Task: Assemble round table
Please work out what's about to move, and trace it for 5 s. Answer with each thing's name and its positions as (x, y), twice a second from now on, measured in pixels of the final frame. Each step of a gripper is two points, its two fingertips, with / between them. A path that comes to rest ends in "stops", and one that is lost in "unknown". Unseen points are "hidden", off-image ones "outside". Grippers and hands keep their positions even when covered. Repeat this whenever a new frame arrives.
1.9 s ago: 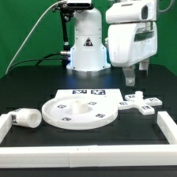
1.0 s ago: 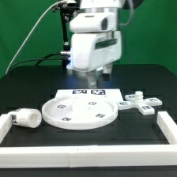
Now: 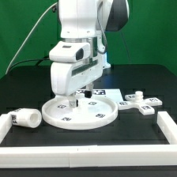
white round tabletop: (80, 112) (80, 112) (83, 113) (90, 117) (92, 117) (92, 117) (92, 117) (93, 118) (99, 123) (105, 128) (111, 130)
gripper: (74, 105)/(86, 97) (68, 109)/(80, 101) (71, 108)/(78, 103) (80, 107)/(80, 107) (80, 108)/(80, 108) (79, 112)/(91, 105) (83, 116)/(96, 106) (84, 115)/(95, 107) (86, 116)/(96, 111) (99, 125)/(110, 119) (103, 129)/(115, 122)

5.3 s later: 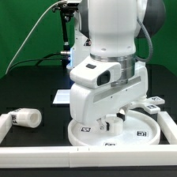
white round tabletop: (114, 130) (118, 130) stops
gripper: (107, 130)/(119, 122) (110, 129)/(122, 122) (107, 131)/(125, 121) (105, 131)/(125, 120) (83, 115)/(99, 104) (85, 116)/(95, 103) (60, 110)/(75, 97) (53, 111)/(71, 99) (46, 110)/(64, 97) (15, 112)/(38, 101) (13, 112)/(35, 101)

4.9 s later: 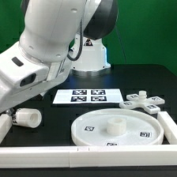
white cylindrical table leg: (25, 118) (25, 118) (25, 118) (25, 118) (31, 116) (44, 109) (71, 87) (80, 84) (94, 78) (91, 80) (113, 80)
gripper: (13, 112)/(35, 101) (18, 115)/(41, 105) (26, 118)/(49, 108) (20, 124)/(43, 113) (24, 122)/(38, 115) (43, 113)/(58, 109) (68, 86)/(84, 83) (66, 88)/(83, 85) (89, 69)/(109, 66) (78, 71)/(98, 70) (109, 71)/(129, 69)

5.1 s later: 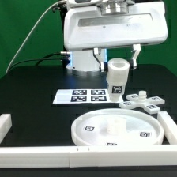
white cylindrical table leg: (118, 80) (107, 87) (102, 92) (119, 91) (117, 92) (118, 98) (118, 101) (118, 104) (118, 105) (119, 105) (117, 105)
gripper: (108, 71)/(128, 69) (88, 70)/(109, 70) (85, 81)/(105, 80) (112, 79)/(132, 78) (107, 81)/(127, 80) (108, 88)/(128, 87) (109, 90)/(129, 89) (109, 95)/(128, 94) (105, 96)/(134, 95) (108, 96)/(138, 93) (110, 96)/(140, 90)

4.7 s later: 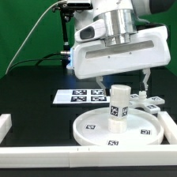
white cylindrical table leg: (119, 105) (117, 105) (118, 105) (115, 105) (114, 105) (117, 106) (119, 107) (119, 107) (118, 107) (117, 107) (115, 108)
gripper: (110, 95)/(139, 91) (108, 96)/(137, 90) (98, 100)/(127, 95) (100, 102)/(127, 97) (105, 100)/(123, 99) (114, 99)/(125, 103) (118, 100)/(125, 104) (103, 98)/(130, 98) (103, 100)/(134, 96) (99, 104)/(126, 96) (104, 102)/(123, 99)

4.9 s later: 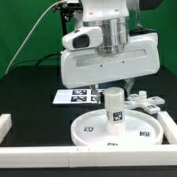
white cylindrical table leg: (115, 108) (116, 108) (118, 108) stops
gripper: (104, 102)/(122, 98) (108, 100)/(126, 101) (114, 99)/(125, 103) (109, 98)/(133, 99) (107, 99)/(137, 97) (110, 100)/(133, 97) (111, 99)/(130, 99) (112, 98)/(127, 101) (114, 97)/(124, 102) (107, 97)/(135, 99) (104, 101)/(134, 98)

